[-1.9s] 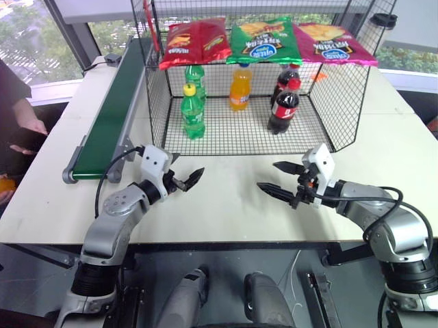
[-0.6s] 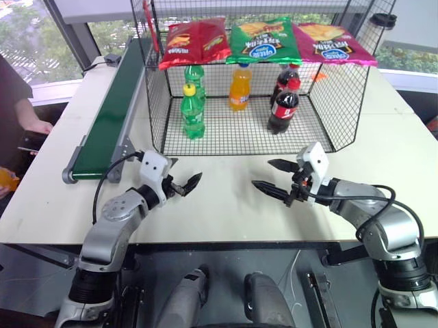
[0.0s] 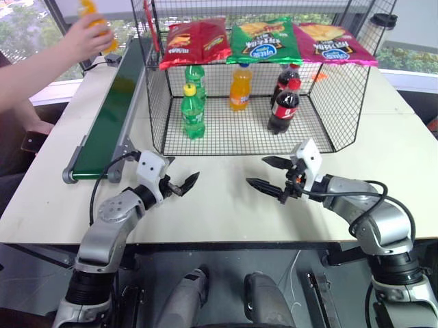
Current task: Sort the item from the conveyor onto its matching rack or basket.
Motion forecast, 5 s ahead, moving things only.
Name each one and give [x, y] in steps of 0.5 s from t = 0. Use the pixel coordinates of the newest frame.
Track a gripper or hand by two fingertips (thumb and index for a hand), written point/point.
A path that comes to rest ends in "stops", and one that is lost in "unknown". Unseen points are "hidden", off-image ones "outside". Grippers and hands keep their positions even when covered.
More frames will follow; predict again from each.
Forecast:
orange soda bottle with blue cap: [98, 26] [129, 36] [121, 50] [114, 64] [105, 83] [92, 109] [79, 134] [93, 131] [173, 131] [212, 123] [231, 117]
left gripper: [175, 157]/[200, 172] [174, 156]/[198, 171] [118, 143]/[152, 155] [63, 152]/[100, 154] [59, 161]/[93, 160] [67, 152]/[102, 153] [75, 149]/[107, 152] [99, 140]/[131, 145] [172, 139]/[200, 148] [206, 133]/[230, 138] [224, 130]/[245, 134]
right gripper: [246, 179]/[261, 159] [244, 180]/[259, 159] [237, 176]/[251, 152] [228, 175]/[242, 148] [227, 176]/[239, 148] [227, 176]/[240, 149] [228, 177]/[241, 150] [228, 178]/[242, 151] [233, 178]/[249, 153] [240, 173]/[258, 151] [242, 172]/[261, 150]
hand on the left: [104, 16]/[109, 25] [135, 30]/[141, 36] [46, 138]/[46, 152] [5, 190]/[9, 200] [4, 186]/[11, 196] [9, 183]/[11, 197] [11, 182]/[11, 197] [12, 181]/[11, 196] [13, 179]/[12, 195] [15, 178]/[14, 194] [17, 177]/[16, 192]
hand on the right: [54, 129]/[38, 153] [54, 128]/[38, 152] [53, 126]/[40, 144] [54, 117]/[42, 138] [54, 117]/[43, 140] [56, 119]/[43, 139] [49, 121]/[42, 139] [52, 119]/[43, 139] [59, 117]/[44, 138] [61, 115]/[47, 136] [64, 114]/[49, 135]

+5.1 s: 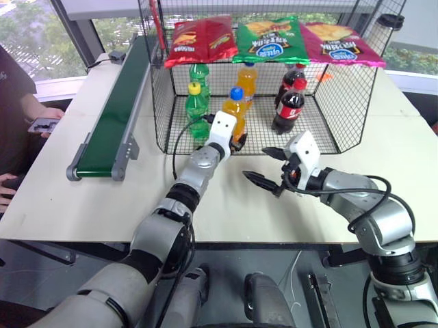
orange soda bottle with blue cap: [234, 116] [229, 109] [195, 114] [203, 128] [210, 141] [215, 152] [212, 153] [211, 150] [214, 144] [235, 115] [241, 113]
left gripper: [227, 129]/[247, 133] [222, 121]/[244, 125] [192, 124]/[218, 133] [202, 138]/[224, 150] [212, 152]/[229, 167] [218, 163]/[232, 180] [217, 164]/[231, 181] [216, 161]/[231, 178] [207, 152]/[222, 180] [173, 143]/[197, 161] [178, 148]/[203, 163]
right gripper: [242, 172]/[261, 150] [250, 164]/[272, 144] [245, 151]/[267, 129] [229, 153]/[250, 128] [213, 156]/[233, 128] [201, 159]/[219, 128] [204, 158]/[222, 131] [203, 156]/[216, 136] [206, 149]/[219, 131] [225, 113]/[244, 103] [231, 110]/[252, 100]
hand on the left: [17, 176]/[16, 192] [16, 177]/[16, 193] [12, 180]/[12, 195] [11, 181]/[11, 196] [10, 181]/[11, 196] [10, 182]/[10, 197] [10, 182]/[10, 197] [10, 182]/[10, 197] [9, 183]/[9, 198] [11, 181]/[10, 197] [8, 184]/[8, 199]
hand on the right: [64, 113]/[49, 135] [64, 114]/[49, 136] [59, 117]/[44, 138] [58, 117]/[43, 139] [58, 117]/[43, 139] [57, 118]/[42, 139] [57, 118]/[42, 139] [58, 118]/[42, 139] [56, 118]/[41, 140] [58, 118]/[42, 139] [54, 120]/[39, 141]

